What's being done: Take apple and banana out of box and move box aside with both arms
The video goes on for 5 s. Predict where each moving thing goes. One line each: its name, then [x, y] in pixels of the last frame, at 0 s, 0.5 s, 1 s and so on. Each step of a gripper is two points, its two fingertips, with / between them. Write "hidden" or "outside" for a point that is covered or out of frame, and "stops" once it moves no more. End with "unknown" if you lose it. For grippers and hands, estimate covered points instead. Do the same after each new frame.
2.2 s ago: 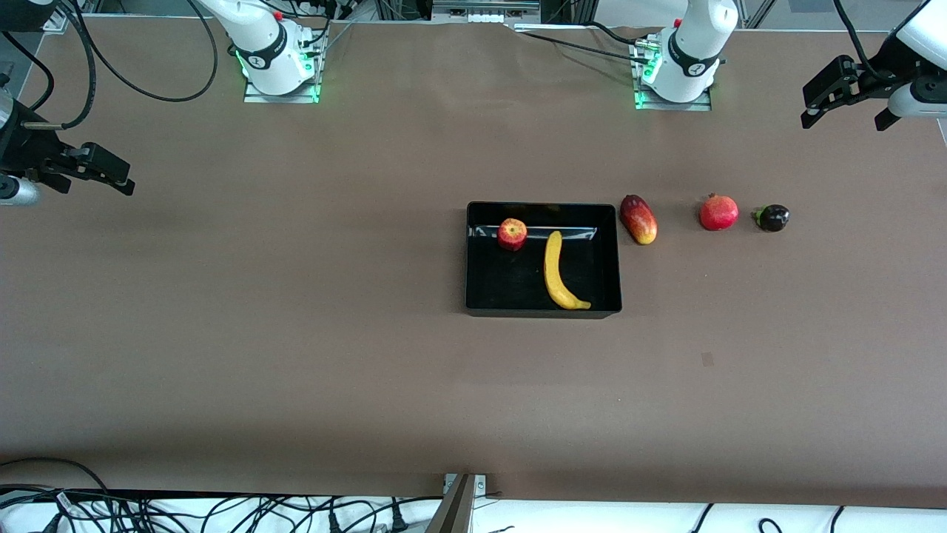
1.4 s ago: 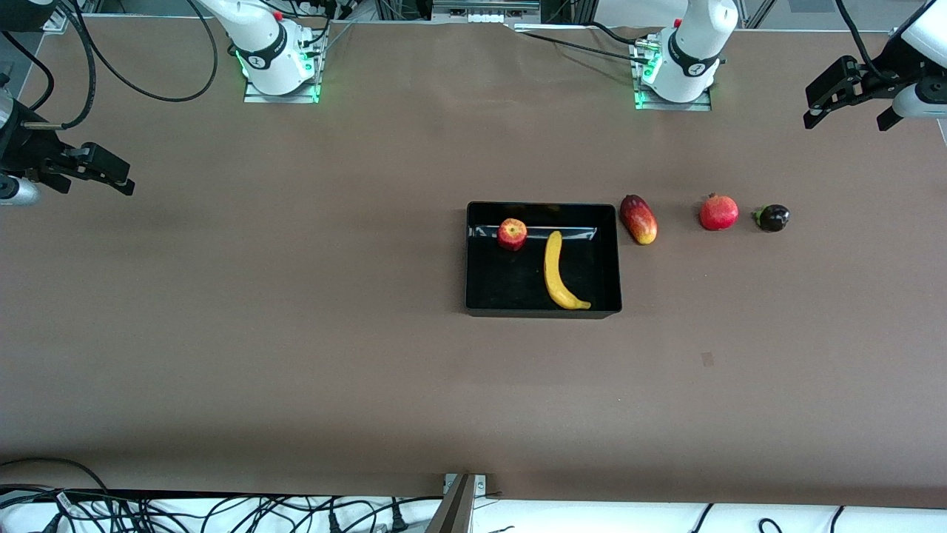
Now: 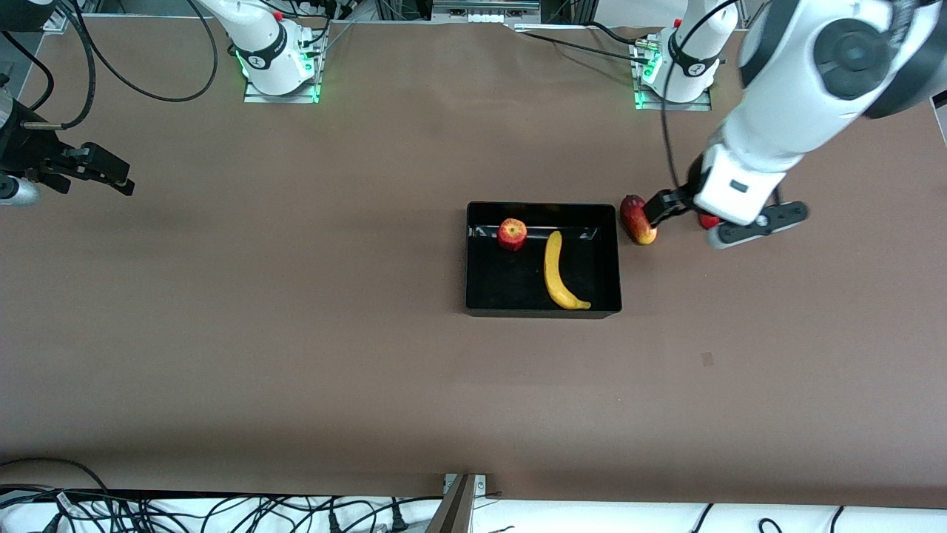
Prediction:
red apple: [512, 232] [512, 232] [512, 232] [512, 232] hidden hidden [522, 225] [578, 228] [685, 248] [730, 287] hidden
robot's left gripper: [650, 224]/[699, 209] [586, 238]/[628, 219] [541, 242]/[578, 222] [508, 247]/[543, 230] [499, 252]/[531, 234] [498, 251]/[523, 237] [504, 248]/[521, 238] [570, 244]/[589, 235] [686, 269]/[708, 265] [731, 305]/[753, 304] [718, 329]/[738, 329]

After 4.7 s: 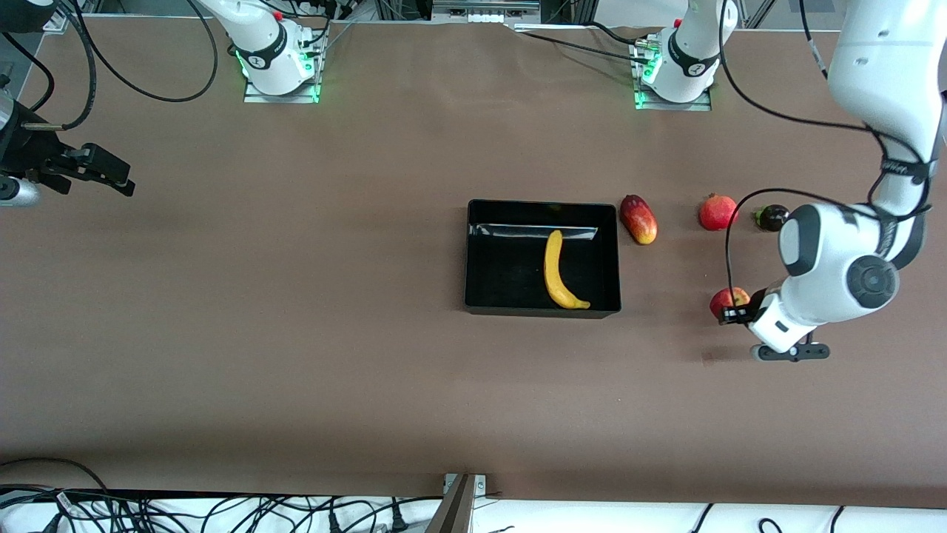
yellow banana: [561, 274] [561, 274] [561, 274] [561, 274] [561, 274] [561, 274] [561, 274] [562, 272] [561, 267] [568, 251] [650, 243]
robot's left gripper: [722, 321]/[743, 320] [719, 331]/[739, 331] [714, 335]/[753, 334] [634, 322]/[673, 309] [571, 300]/[608, 283] [549, 289]/[583, 272] [545, 289]/[578, 272] [547, 291]/[575, 276] [552, 288]/[565, 281] [559, 268]/[573, 261] [633, 261]/[651, 256]

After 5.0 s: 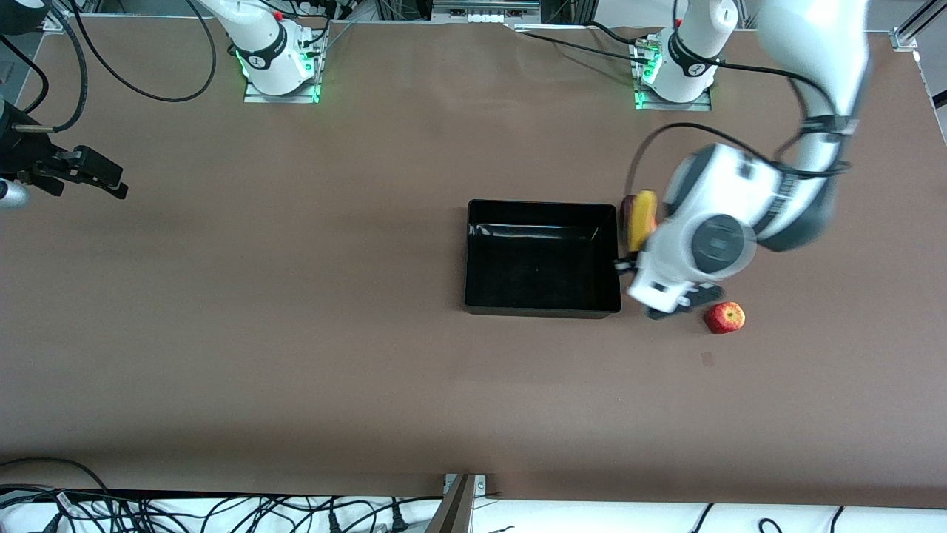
yellow banana: [645, 241] [748, 276] [817, 310] [813, 333] [806, 337] [800, 341] stops
robot's left gripper: [628, 260]/[645, 255] [745, 282]/[764, 281] [797, 322]/[814, 323] [787, 345]/[804, 347] [779, 349]/[795, 351] [779, 349]/[801, 351] [797, 326]/[844, 331] [814, 259]/[870, 263] [808, 158]/[873, 165] [808, 129]/[873, 137] [801, 131]/[865, 138]

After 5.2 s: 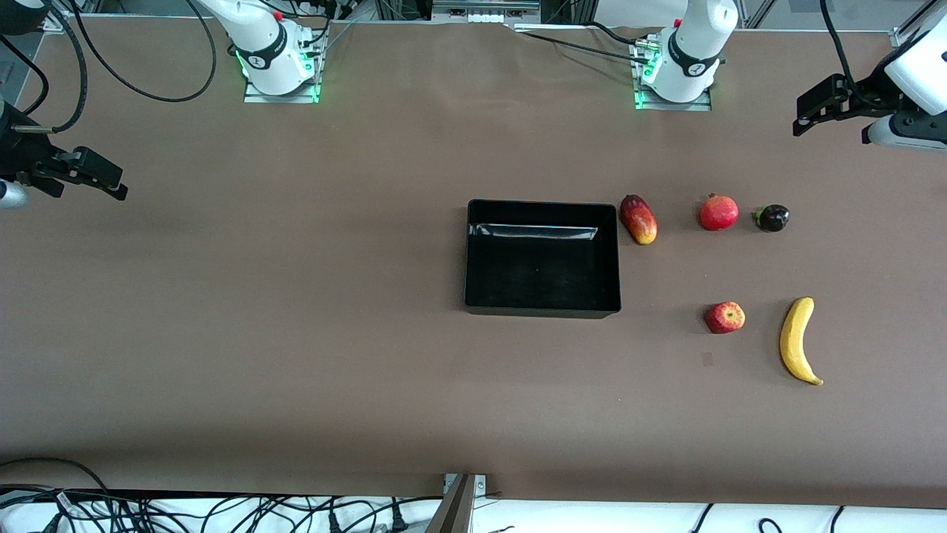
black box: [543, 259] [543, 259] [543, 259] [543, 259] [543, 259] [543, 259] [542, 259] [512, 266] [371, 293] [287, 291] [287, 284]
robot's right gripper: [63, 192]/[121, 195] [63, 192]/[121, 195] [70, 193]/[128, 195] [222, 229]/[270, 220] [371, 253]/[415, 253] [445, 248]/[485, 249] [453, 256]/[469, 257] [439, 264]/[441, 264] [279, 295]/[281, 295] [215, 289]/[216, 289] [218, 281]/[220, 281]

